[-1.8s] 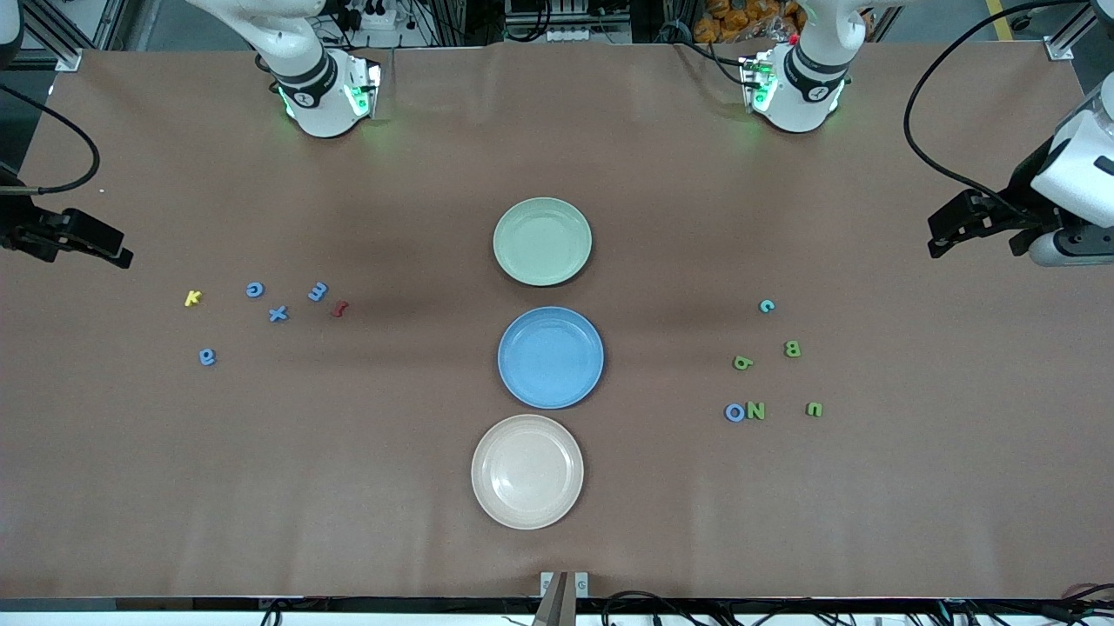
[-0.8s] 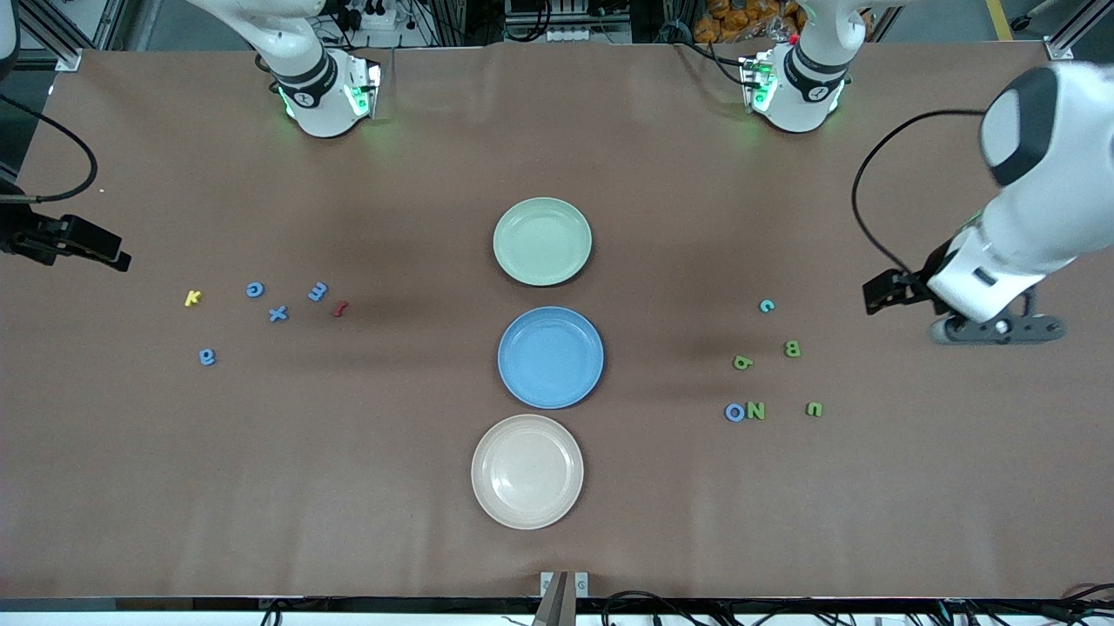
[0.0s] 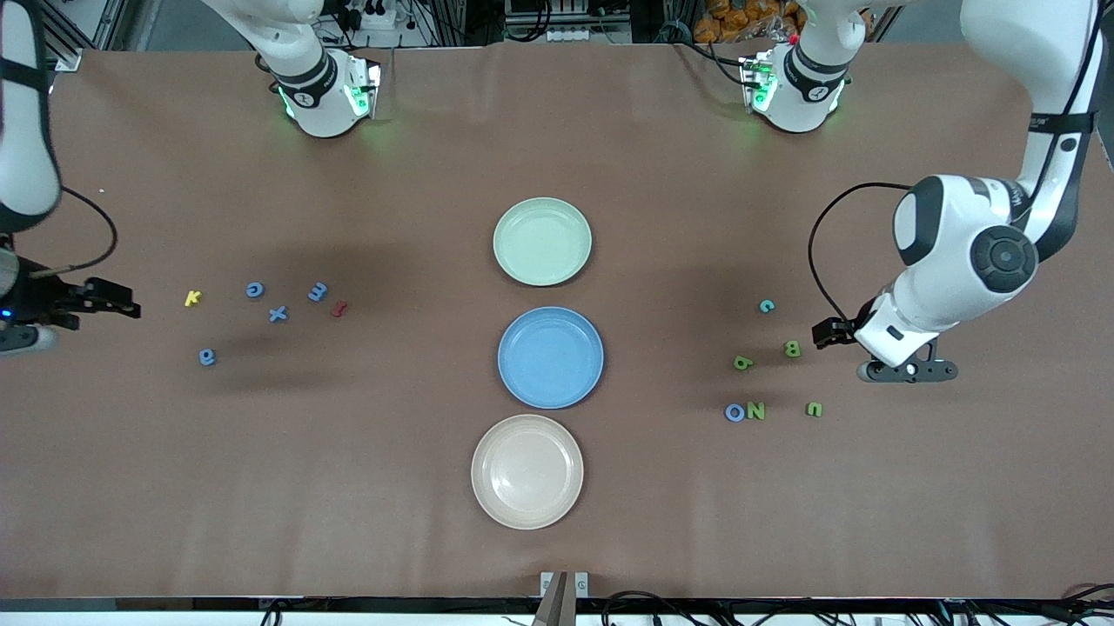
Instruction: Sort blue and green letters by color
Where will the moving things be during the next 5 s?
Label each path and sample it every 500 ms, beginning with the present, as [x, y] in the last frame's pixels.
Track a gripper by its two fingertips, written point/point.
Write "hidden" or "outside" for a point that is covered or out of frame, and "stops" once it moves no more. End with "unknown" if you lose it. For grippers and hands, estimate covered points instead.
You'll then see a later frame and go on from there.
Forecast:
blue letter g: [207, 356] [207, 356] [207, 356] [207, 356] [207, 356] [207, 356] [207, 356] [202, 361] [257, 353] [318, 341] [391, 327]
green letter B: [792, 348] [792, 348] [792, 348] [792, 348] [786, 348] [775, 348] [766, 348] hidden hidden hidden [534, 268]
robot's left gripper: [820, 346]/[869, 346] [803, 360]/[845, 360] [793, 359]/[829, 359] [783, 354]/[816, 355] [783, 352]/[808, 353] [789, 355]/[802, 355] [756, 353]/[770, 353] [659, 311]/[673, 311] [585, 261]/[598, 259] [546, 250]/[561, 246] [532, 265]/[574, 255]
robot's right gripper: [84, 324]/[140, 314] [147, 342]/[195, 328] [164, 352]/[209, 336] [181, 357]/[224, 342] [192, 358]/[219, 348] [196, 361]/[221, 352] [199, 361]/[212, 357] [195, 362]/[209, 359] [218, 355]/[232, 356] [320, 335]/[333, 338] [382, 323]/[395, 328]

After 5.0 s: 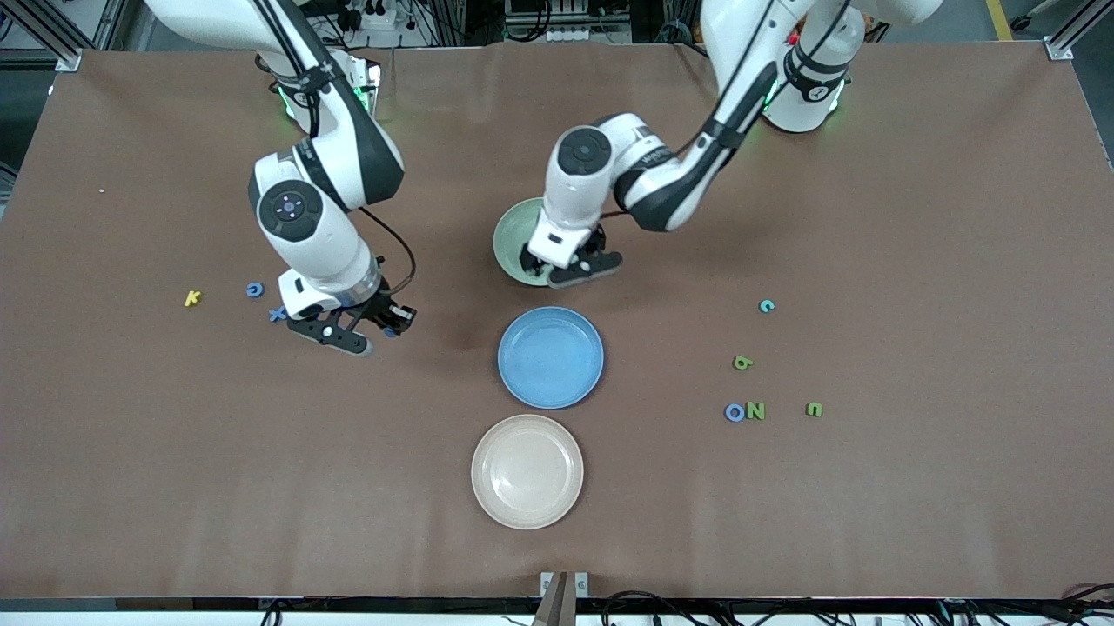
blue letter g: [395, 329] [491, 338] [555, 333] [572, 354] stops
robot's left gripper: [536, 272]/[579, 260] [640, 352]/[687, 342] [717, 385]/[765, 385] [726, 373]/[772, 376] [731, 363]/[772, 370] [727, 359]/[763, 365] [729, 360]/[756, 365] [731, 362]/[751, 366] [684, 345]/[702, 347] [603, 285]/[621, 284] [547, 237]/[565, 233]
robot's right gripper: [386, 325]/[399, 329] [471, 338]/[484, 343] [536, 333]/[549, 337] [534, 327]/[568, 339] [460, 355]/[502, 377] [348, 373]/[390, 397] [246, 327]/[283, 355] [205, 286]/[232, 318] [217, 276]/[240, 307] [232, 277]/[254, 305] [240, 279]/[260, 305]

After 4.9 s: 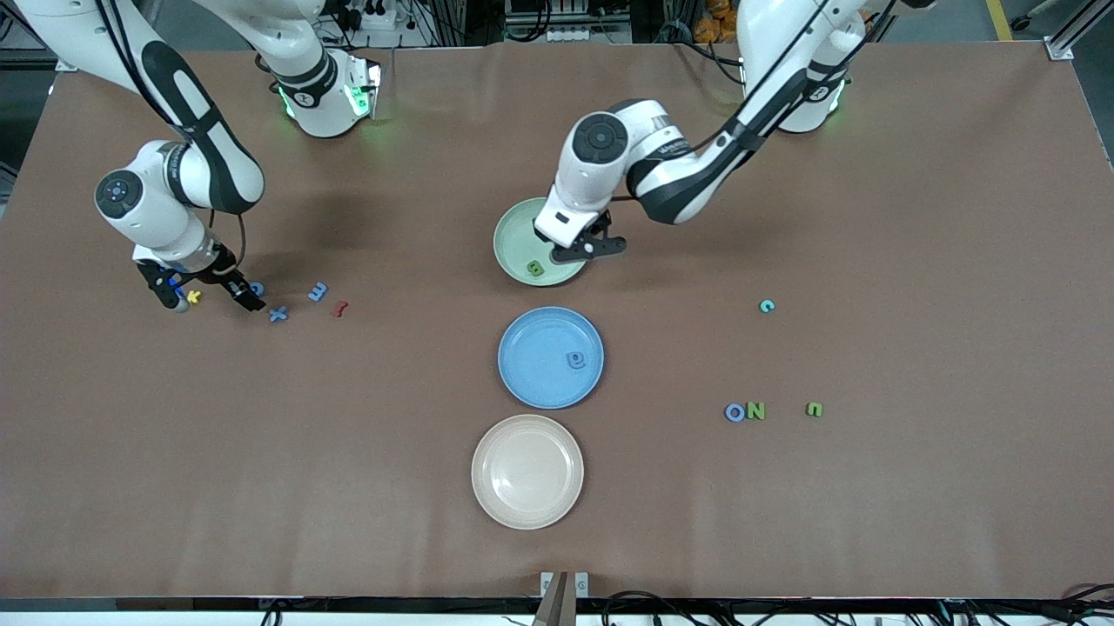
blue rounded letter: [254, 289] [254, 289] [254, 289] [254, 292] [253, 296] [299, 312] [401, 331] [498, 333] [544, 326] stops
robot's left gripper: [555, 243]/[573, 240] [542, 247]/[574, 241] [622, 334]/[668, 327] [735, 383]/[781, 387] [780, 395]/[821, 418] [783, 388]/[815, 426] [764, 390]/[780, 434] [739, 389]/[750, 431] [750, 394]/[758, 433] stops
robot's right gripper: [239, 279]/[260, 306] [244, 282]/[260, 303] [249, 287]/[262, 303] [251, 291]/[259, 302] [246, 291]/[255, 301] [280, 317]/[293, 326] [383, 342]/[399, 348] [490, 347]/[507, 349] [526, 330]/[555, 331] [482, 338]/[529, 344] [384, 341]/[429, 351]

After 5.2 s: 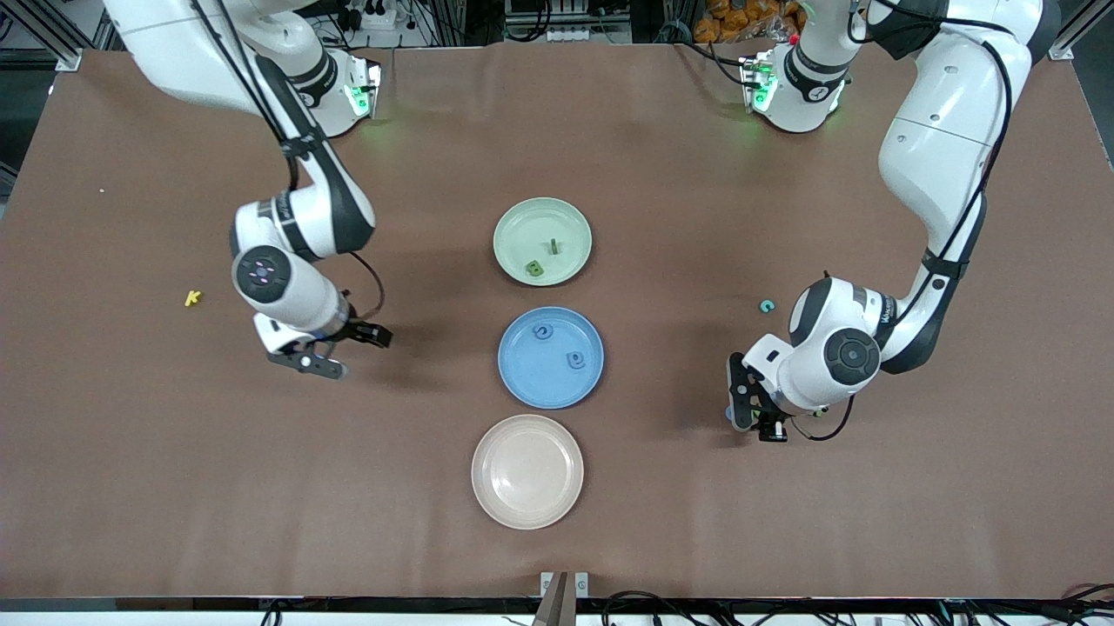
green letter N: [755, 410] [755, 410] hidden hidden hidden hidden hidden hidden hidden hidden [560, 266]
robot's left gripper: [752, 396]/[756, 428] [751, 396]/[755, 425] [752, 403]/[755, 420] [767, 414]/[771, 432] [738, 385]/[749, 401] [707, 338]/[724, 345] [628, 288]/[646, 287] [564, 251]/[581, 248] [545, 245]/[561, 241] [535, 268]/[578, 259] [618, 329]/[667, 324]
robot's right gripper: [339, 331]/[383, 343] [287, 287]/[330, 300] [273, 277]/[311, 293] [276, 279]/[312, 296] [292, 278]/[327, 297] [297, 279]/[331, 298] [300, 281]/[332, 299] [307, 284]/[330, 297] [315, 289]/[325, 295] [305, 284]/[316, 290] [317, 304]/[329, 309]

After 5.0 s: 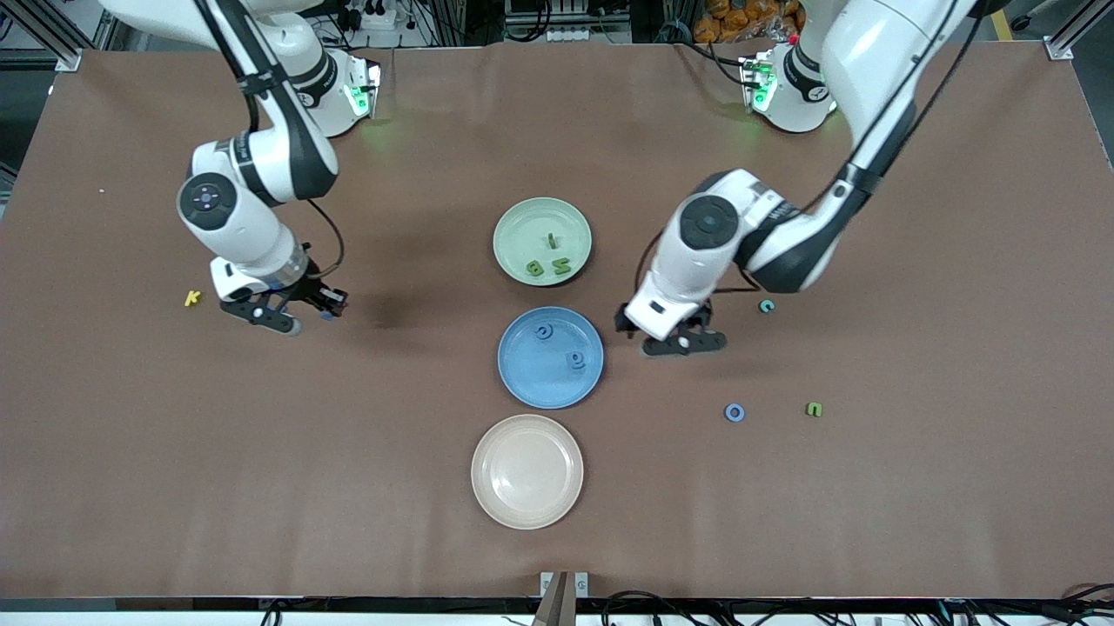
blue letter E: [329, 309] [428, 331] [515, 324] [557, 337] [559, 353] stops
green letter u: [813, 409] [813, 409] [813, 409] [813, 409] [813, 409] [813, 409] [813, 409] [813, 409] [813, 409] [795, 407] [778, 406]
robot's left gripper: [626, 333]/[675, 328] [723, 369]/[773, 374] [768, 378]/[817, 385] [790, 381]/[837, 388] [810, 390]/[848, 399] [806, 396]/[839, 405] [806, 403]/[838, 411] [804, 406]/[834, 413] [803, 406]/[829, 412] [812, 409]/[825, 413] [784, 409]/[797, 414]
robot's right gripper: [323, 306]/[335, 310] [421, 334]/[435, 335] [513, 338]/[527, 337] [535, 328]/[558, 325] [471, 352]/[519, 351] [339, 363]/[386, 371] [274, 338]/[316, 354] [265, 324]/[286, 362] [252, 303]/[262, 342] [269, 289]/[278, 325] [277, 287]/[286, 323]

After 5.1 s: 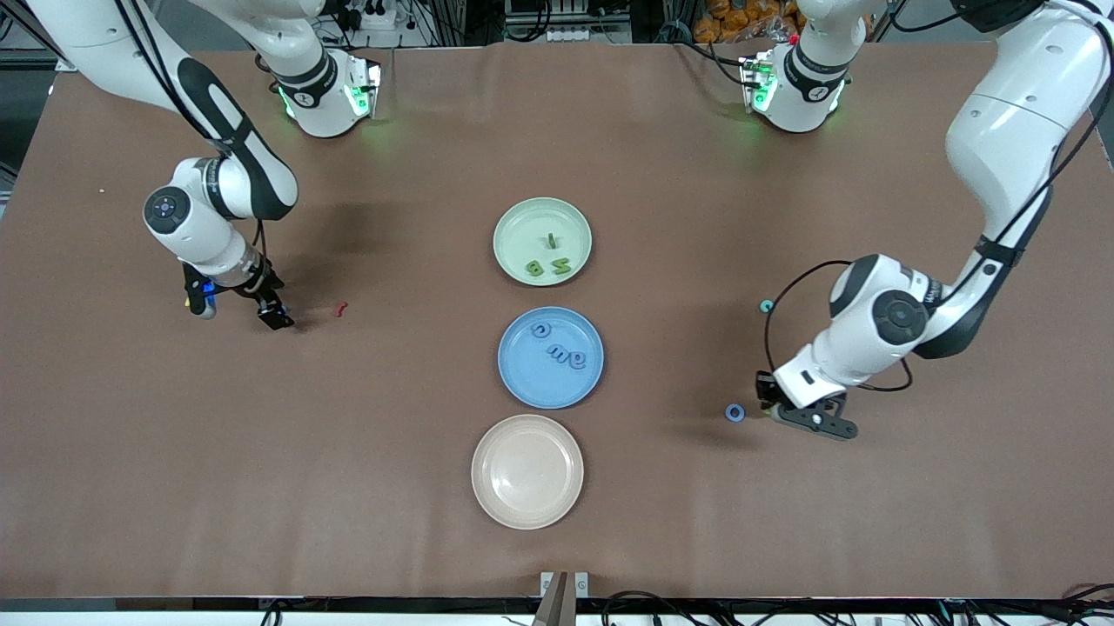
blue letter X: hidden hidden [278, 313] [278, 313] [277, 314] [271, 322] [299, 333] [385, 332] [488, 327] [539, 331] [554, 334]
green letter u: [773, 405] hidden hidden hidden [522, 249] hidden [515, 254] [515, 254] [515, 254] hidden hidden
robot's left gripper: [764, 407]/[777, 410] [669, 373]/[682, 375] [596, 324]/[609, 325] [532, 258]/[544, 258] [512, 238]/[540, 238] [527, 285]/[574, 281] [615, 351]/[668, 345] [702, 382]/[758, 375] [794, 354]/[855, 352] [855, 333]/[919, 326] [918, 307]/[987, 300]
robot's right gripper: [279, 288]/[288, 323] [279, 293]/[287, 324] [275, 304]/[280, 322] [276, 310]/[279, 321] [273, 312]/[278, 323] [266, 321]/[271, 332] [283, 334]/[291, 344] [373, 332]/[386, 340] [474, 332]/[490, 336] [519, 340]/[534, 343] [519, 342]/[556, 348]

